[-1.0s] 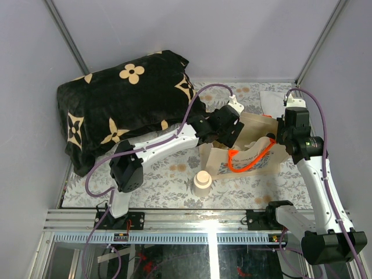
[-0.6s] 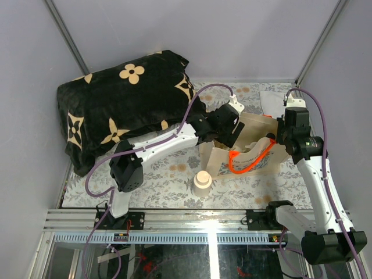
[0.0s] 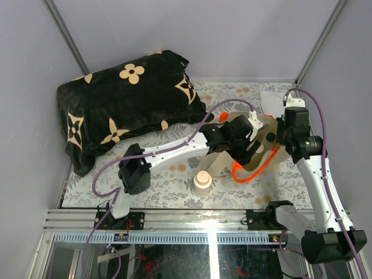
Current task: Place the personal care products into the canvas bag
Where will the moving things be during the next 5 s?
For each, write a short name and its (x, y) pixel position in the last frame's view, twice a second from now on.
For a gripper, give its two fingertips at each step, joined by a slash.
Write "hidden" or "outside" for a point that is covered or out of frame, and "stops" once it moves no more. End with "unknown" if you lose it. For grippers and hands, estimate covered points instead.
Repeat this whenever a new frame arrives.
cream bottle with round cap: (202, 184) (202, 184) (202, 184) (202, 184) (202, 184) (202, 184) (202, 184) hidden hidden (200, 181) (217, 162)
robot's left gripper: (236, 150)/(248, 160) (234, 152)/(246, 162) (229, 151)/(242, 160) (228, 148)/(241, 156) (229, 134)/(247, 146) (204, 133)/(224, 147) (186, 172)/(204, 187) (196, 176)/(212, 190) (197, 178)/(210, 190) (195, 178)/(205, 188) (203, 150)/(216, 163)

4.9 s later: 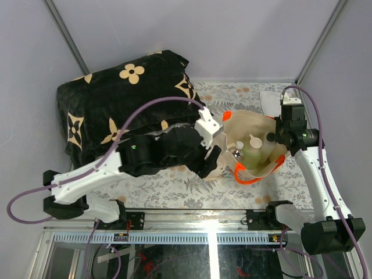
cream bottle with round cap: (213, 164) (243, 146) hidden (243, 129) (246, 134) hidden hidden hidden (245, 151) stops
green pump bottle: (251, 154) (251, 154) (251, 154) (251, 154) (252, 155) (252, 156) (253, 158) (252, 163) (254, 168) stops
robot's left gripper: (203, 153)/(216, 165) (228, 133)/(241, 148) (231, 110)/(244, 121) (235, 117)/(246, 126) (238, 122)/(249, 131) (237, 131)/(247, 140) (240, 136)/(248, 146) (238, 134)/(251, 149) (235, 107)/(252, 121) (190, 81)/(214, 89) (173, 101)/(197, 105)
robot's right gripper: (283, 136)/(284, 136) (283, 136)/(283, 136) (284, 137)/(284, 137) (284, 137)/(284, 137) (284, 137)/(284, 137) (284, 137)/(284, 137) (284, 137)/(284, 137) (284, 137)/(286, 137) (285, 135)/(287, 135) (290, 118)/(295, 118) (291, 109)/(299, 111)

